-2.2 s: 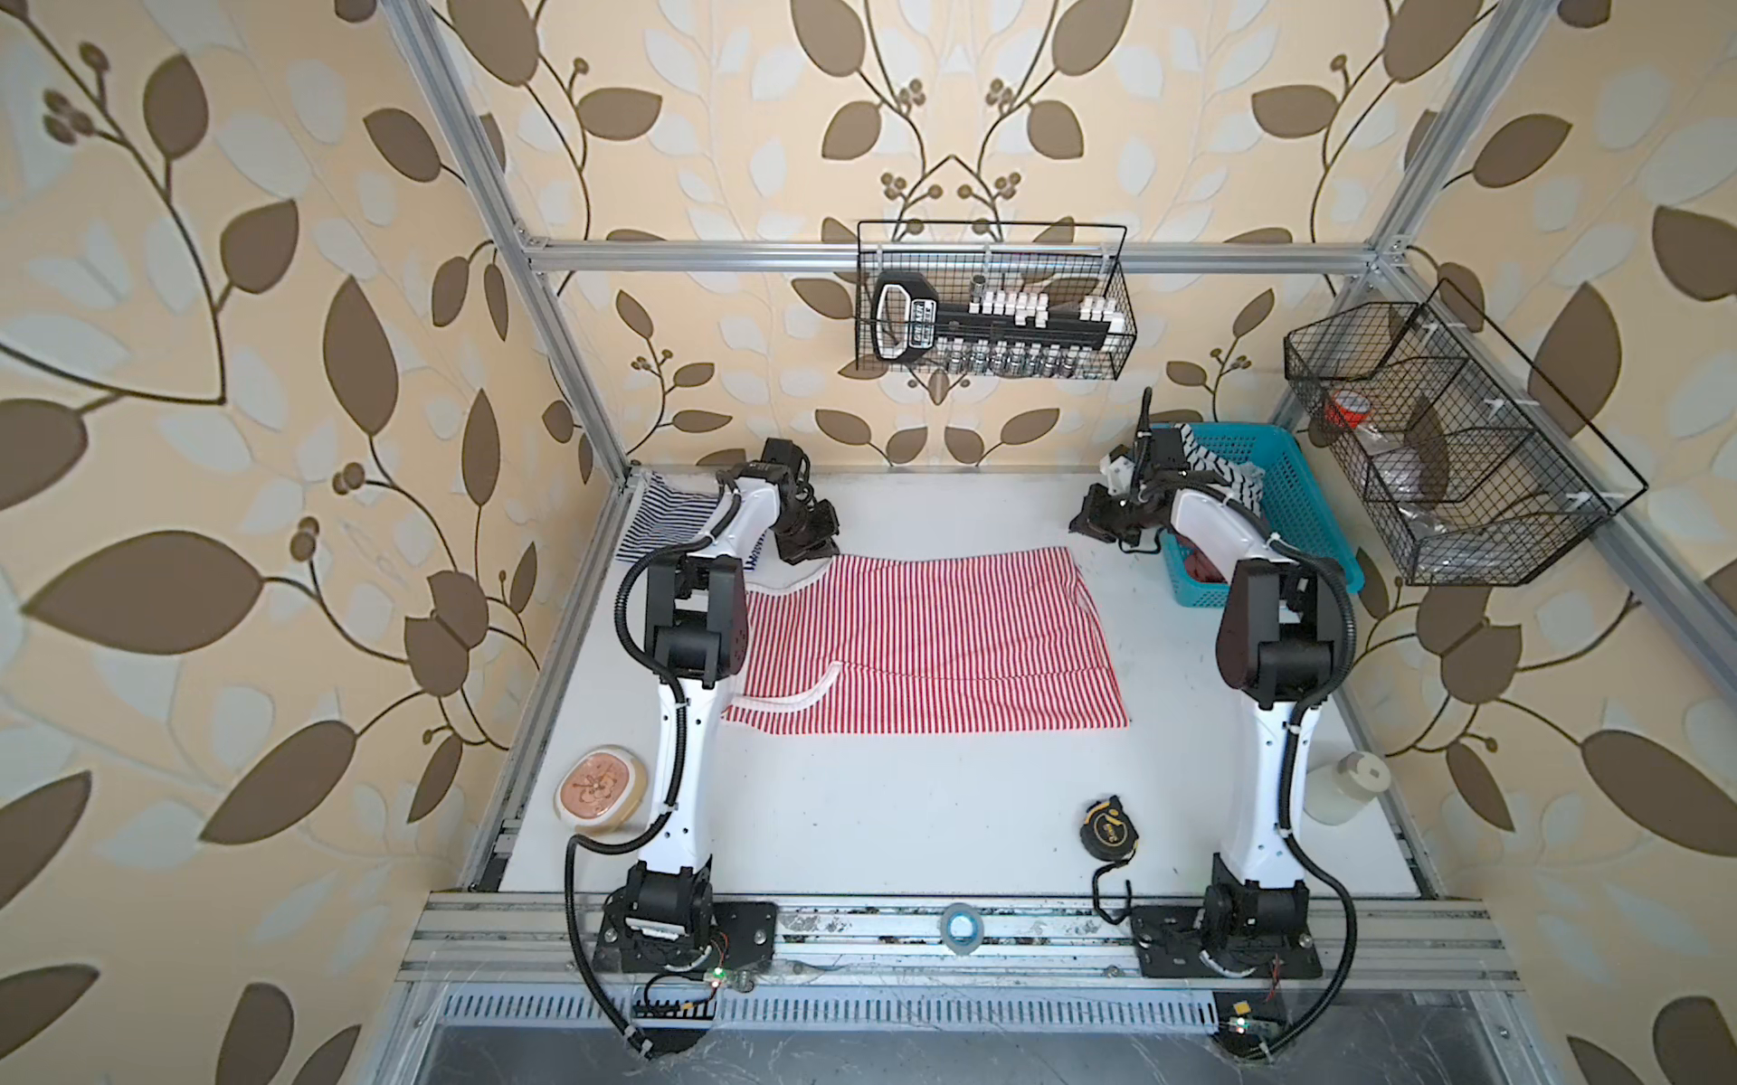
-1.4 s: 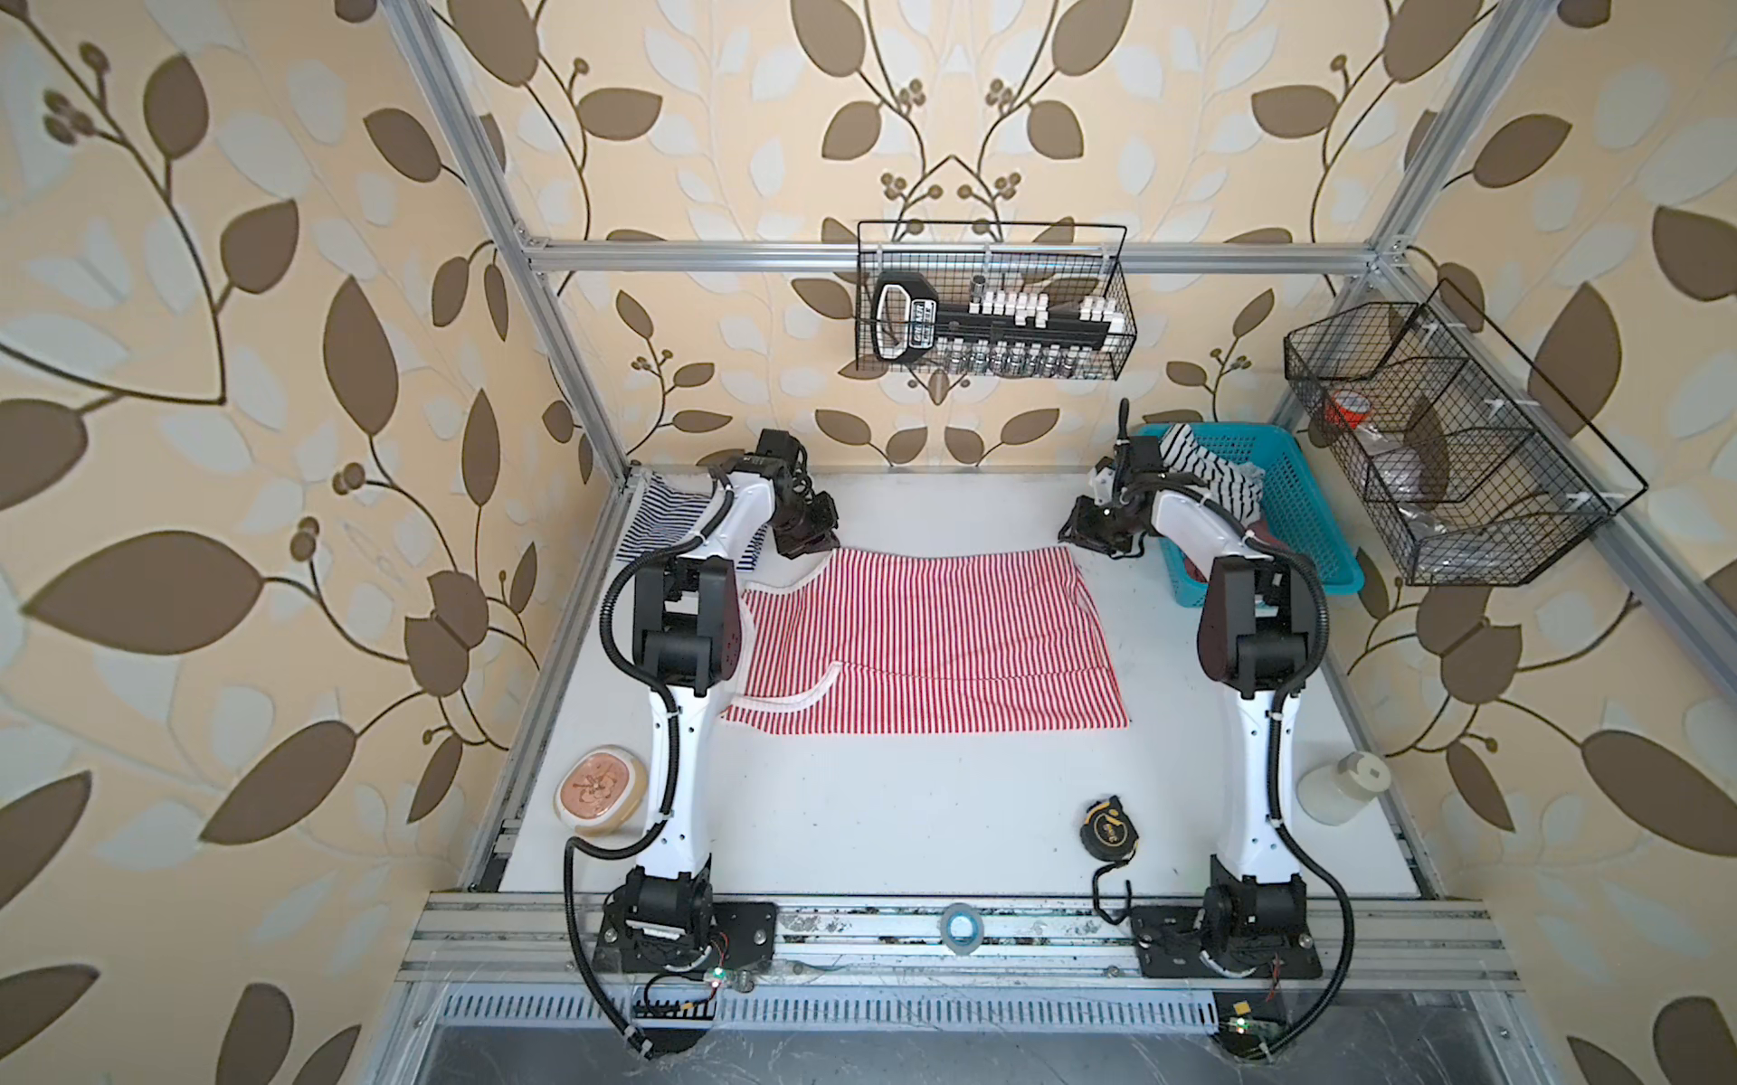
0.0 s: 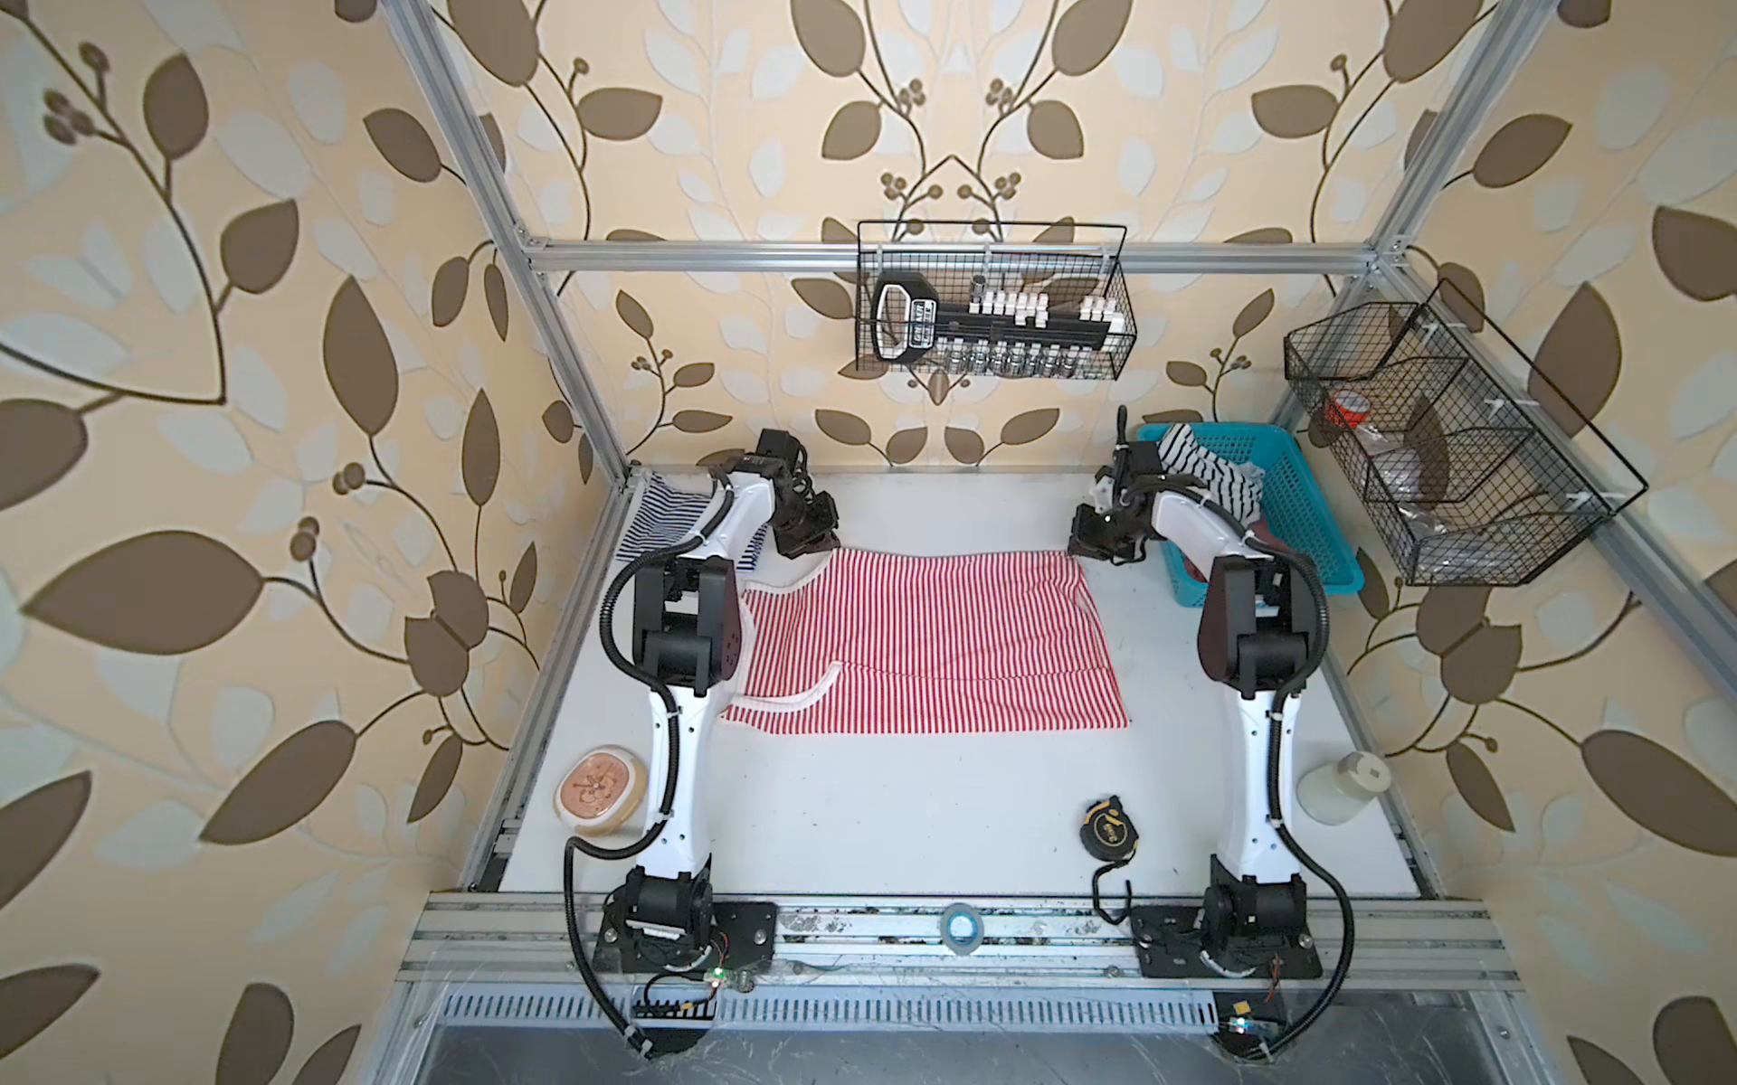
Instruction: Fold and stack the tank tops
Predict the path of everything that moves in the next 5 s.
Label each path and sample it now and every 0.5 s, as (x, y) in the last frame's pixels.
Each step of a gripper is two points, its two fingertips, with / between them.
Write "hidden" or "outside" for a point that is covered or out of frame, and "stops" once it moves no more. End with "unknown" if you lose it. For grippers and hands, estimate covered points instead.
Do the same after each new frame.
robot's left gripper: (838, 544)/(839, 544) (834, 545)/(835, 545) (831, 575)/(831, 574) (838, 603)/(839, 603) (833, 632)/(835, 631) (803, 617)/(827, 607) (786, 583)/(800, 577) (767, 616)/(779, 612) (754, 612)/(765, 607) (763, 581)/(777, 575) (869, 618)/(872, 617)
robot's right gripper: (1071, 547)/(1071, 548) (1080, 531)/(1080, 531) (1091, 569)/(1092, 569) (1097, 615)/(1097, 616) (1096, 640)/(1097, 640) (1099, 631)/(1114, 635) (1095, 629)/(1108, 633) (1086, 636)/(1097, 640) (1081, 652)/(1087, 653) (1084, 629)/(1090, 632) (1038, 613)/(1040, 614)

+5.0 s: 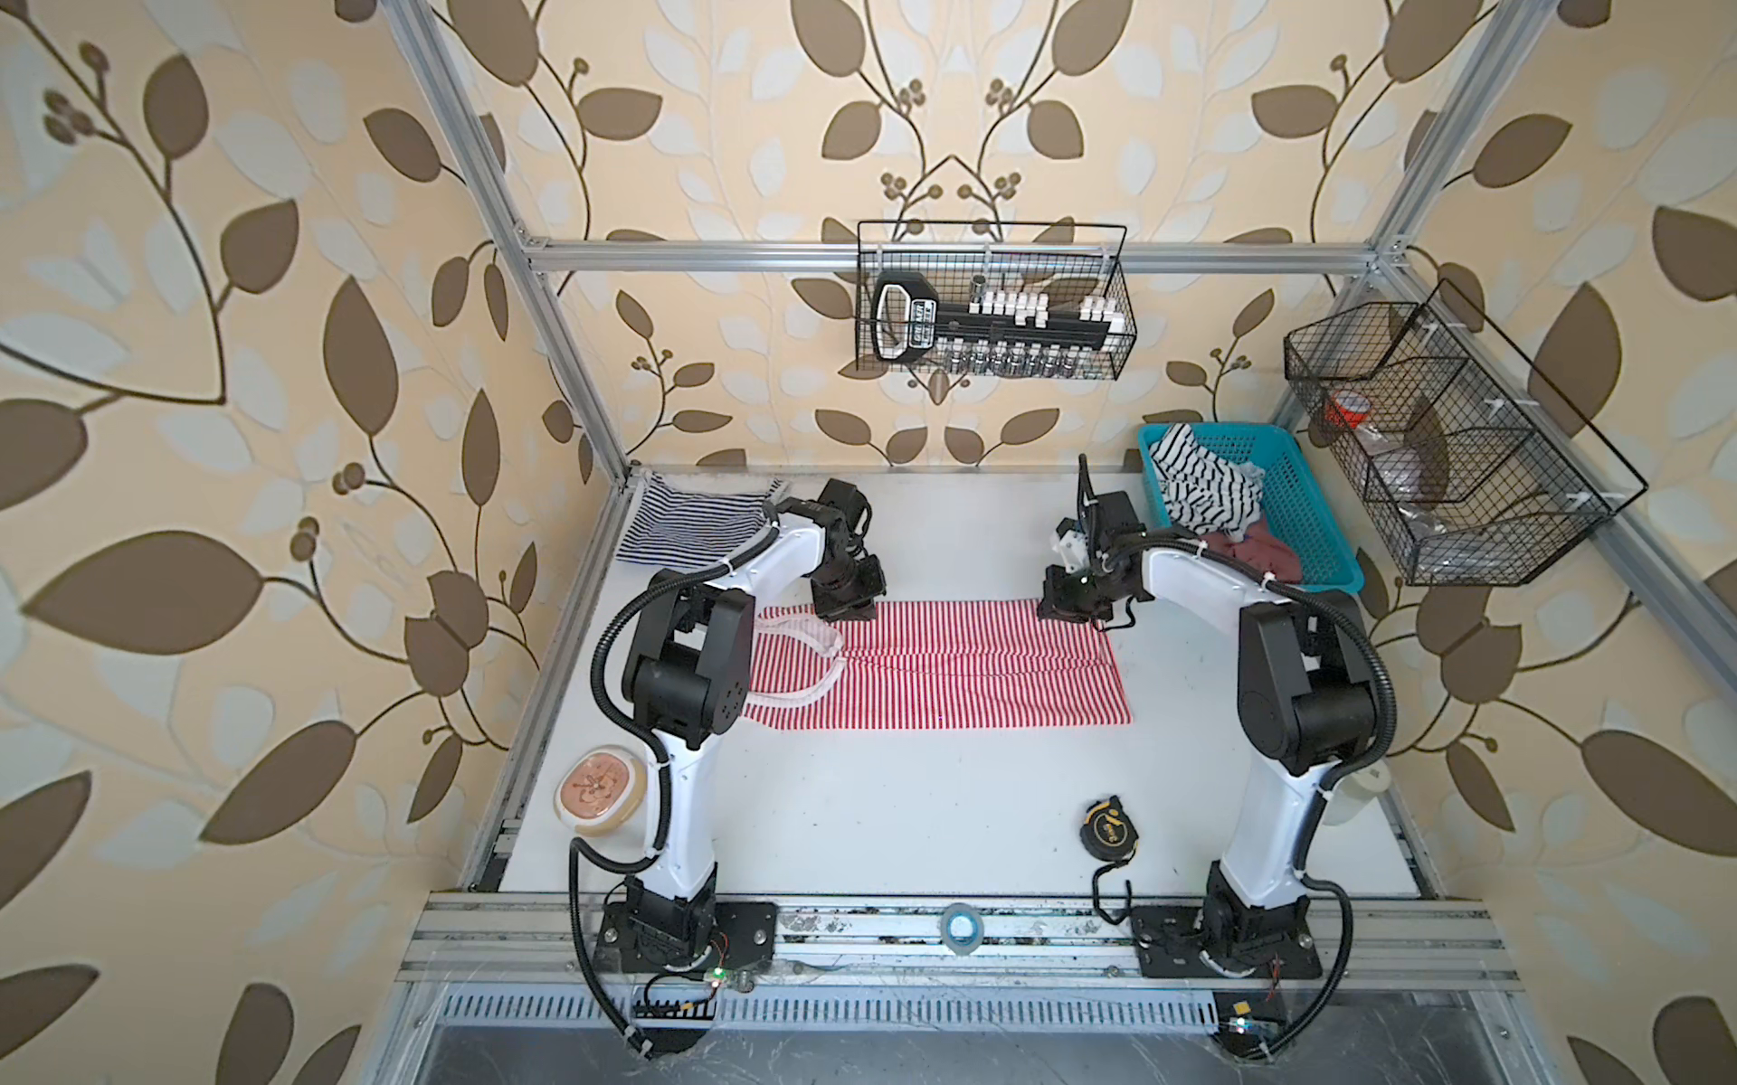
robot's left gripper: (869, 615)/(873, 613) (862, 626)/(863, 626) (877, 593)/(878, 592) (907, 572)/(908, 572) (947, 548)/(948, 548) (981, 550)/(981, 550) (976, 542)/(990, 530) (946, 486)/(970, 473) (826, 715)/(856, 706) (827, 809)/(863, 798) (837, 828)/(872, 813)
robot's right gripper: (1038, 611)/(1040, 612) (1050, 636)/(1051, 636) (1060, 659)/(1060, 659) (1046, 704)/(1047, 704) (998, 745)/(1000, 745) (956, 773)/(961, 774) (958, 771)/(971, 775) (980, 740)/(995, 742) (1011, 791)/(1034, 795) (997, 800)/(1022, 805) (1008, 820)/(1025, 823)

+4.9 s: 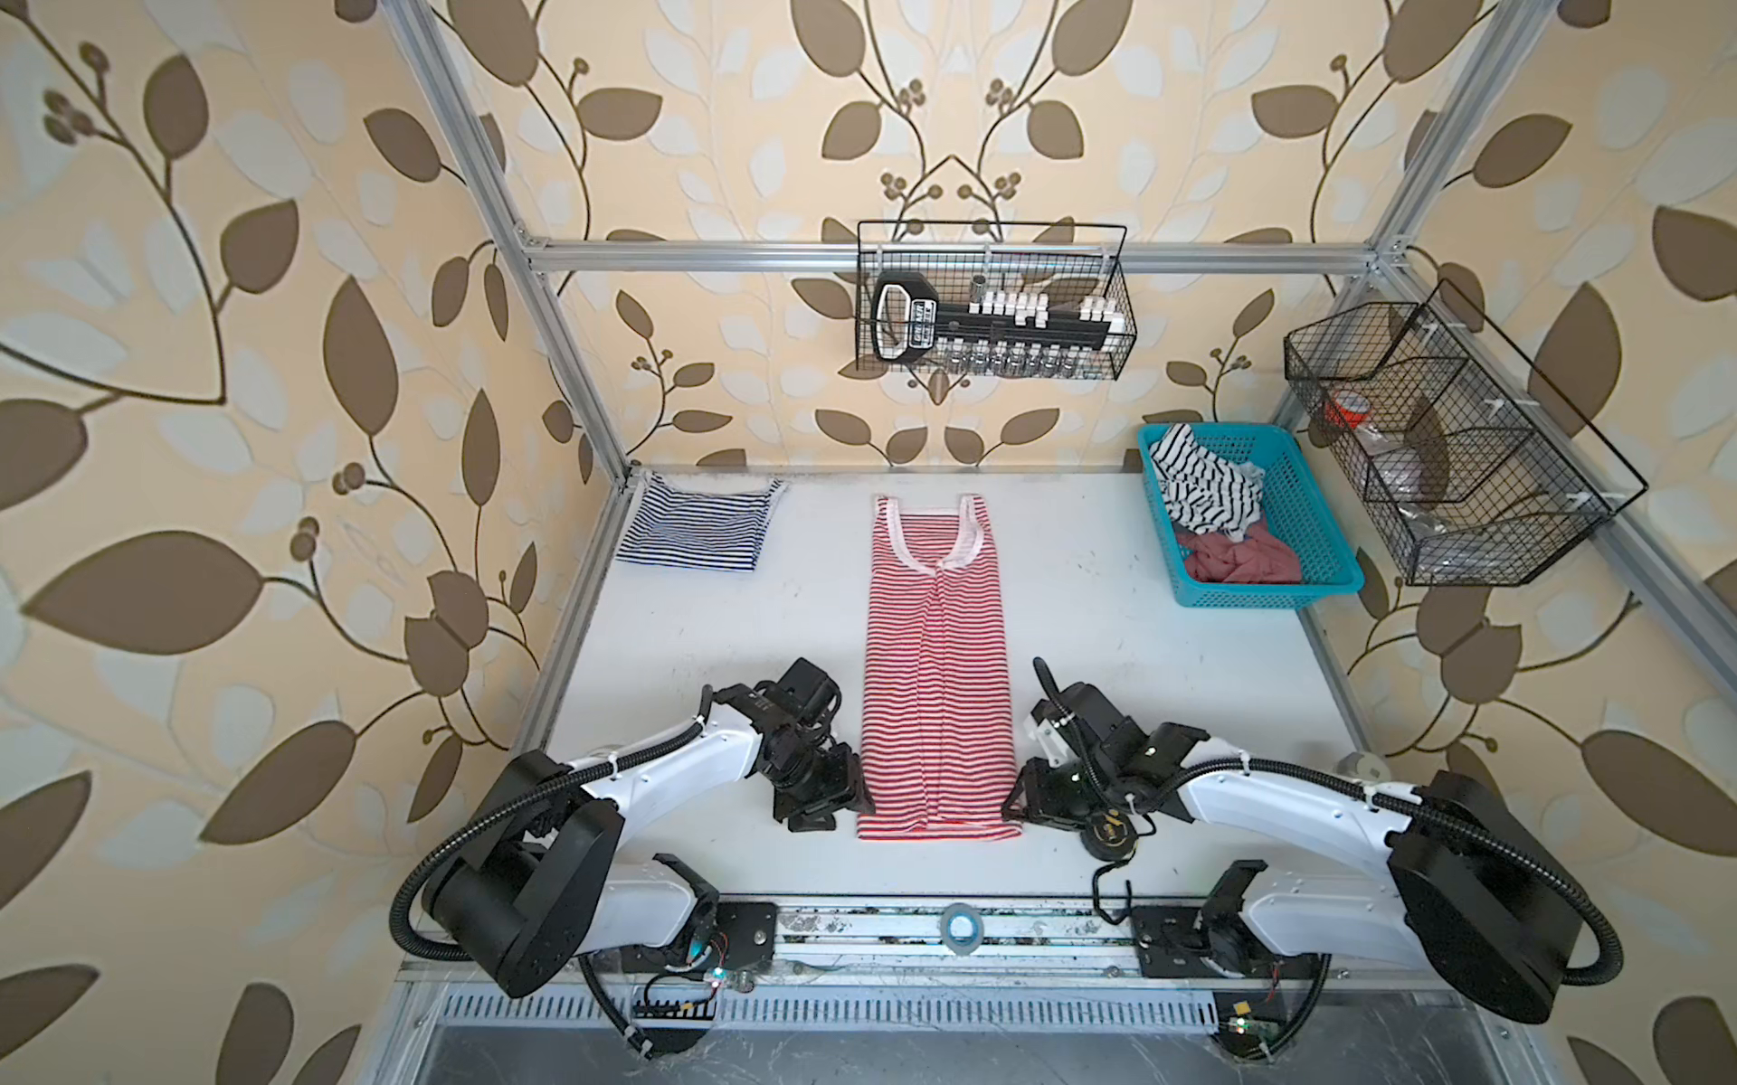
red and white striped tank top: (936, 681) (936, 681) (936, 681) (936, 684) (936, 653) (935, 627) (931, 612) stops
robot's left gripper: (836, 824)/(872, 810) (852, 831)/(880, 817) (864, 834)/(873, 829) (866, 832)/(866, 831) (880, 771)/(881, 771) (871, 696)/(871, 695) (882, 643)/(882, 643) (882, 619)/(883, 619) (884, 607)/(885, 606) (890, 600)/(890, 600) (876, 600)/(895, 582)
robot's right gripper: (1004, 814)/(1023, 818) (1005, 822)/(1022, 826) (1011, 824)/(1013, 824) (1012, 824)/(1013, 824) (1013, 775)/(1014, 775) (1003, 719)/(1004, 719) (994, 666)/(995, 666) (992, 636)/(992, 637) (991, 621)/(991, 622) (993, 619)/(993, 620) (992, 602)/(1000, 610)

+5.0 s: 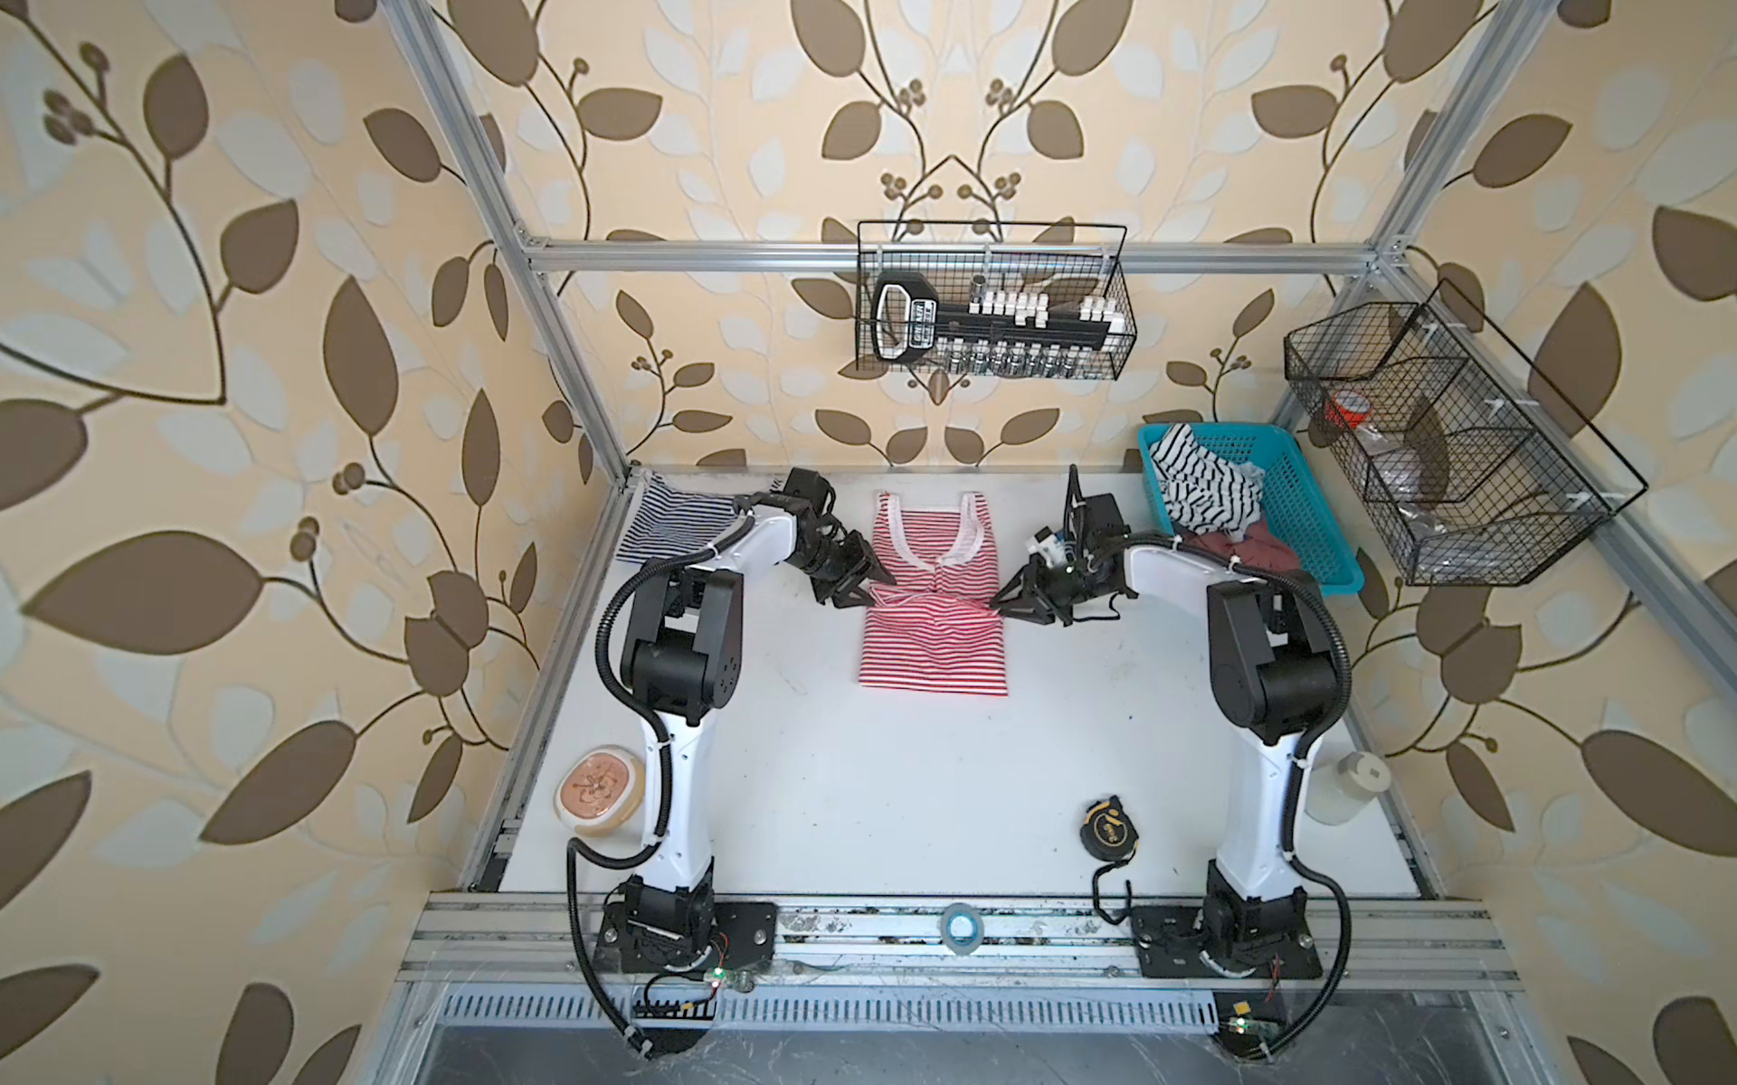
red and white striped tank top: (934, 602) (934, 602) (934, 602) (934, 602) (934, 602) (932, 609) (929, 625) (929, 649) (930, 671) stops
robot's left gripper: (876, 600)/(895, 582) (858, 555)/(872, 540) (846, 654)/(867, 638) (851, 675)/(875, 656) (854, 686)/(877, 665) (865, 682)/(875, 672) (876, 698)/(876, 697) (863, 745)/(863, 744) (853, 766)/(853, 765) (861, 711)/(862, 710) (868, 671)/(869, 670)
robot's right gripper: (992, 602)/(1000, 610) (1010, 568)/(1018, 576) (994, 671)/(1010, 678) (999, 688)/(1020, 697) (992, 687)/(1010, 696) (994, 690)/(1001, 694) (1001, 704)/(1001, 704) (1004, 758)/(1005, 758) (1015, 782)/(1015, 782) (1020, 730)/(1020, 730) (1013, 684)/(1014, 684)

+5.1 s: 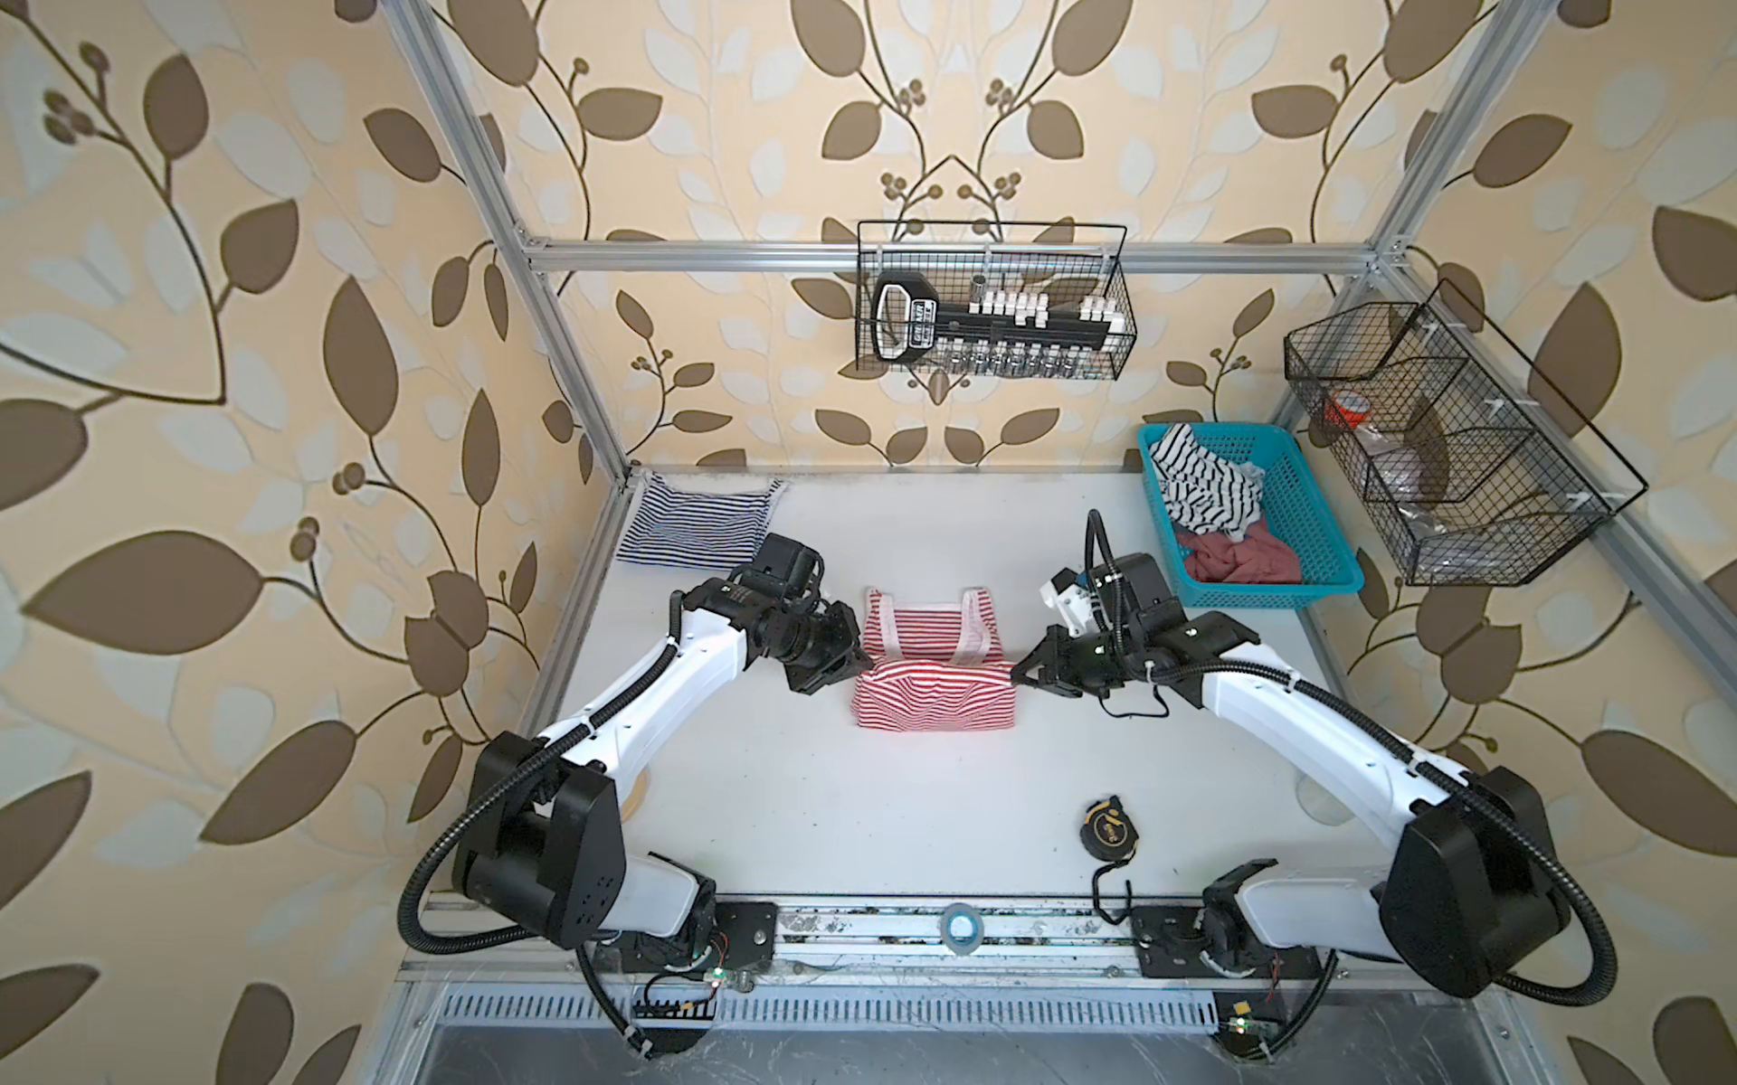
robot's left gripper: (868, 665)/(869, 665) (870, 639)/(871, 639) (871, 617)/(871, 617) (873, 606)/(876, 603) (864, 572)/(883, 551) (893, 590)/(894, 589) (903, 621)/(903, 621) (889, 605)/(889, 605) (865, 582)/(871, 576) (832, 638)/(863, 614) (855, 646)/(886, 624)
robot's right gripper: (1013, 675)/(1013, 675) (1003, 646)/(1003, 647) (995, 626)/(996, 626) (996, 623)/(996, 623) (1002, 587)/(1013, 596) (965, 595)/(965, 596) (959, 622)/(960, 622) (978, 616)/(979, 617) (979, 615)/(979, 616) (993, 587)/(1001, 594) (1020, 643)/(1030, 651)

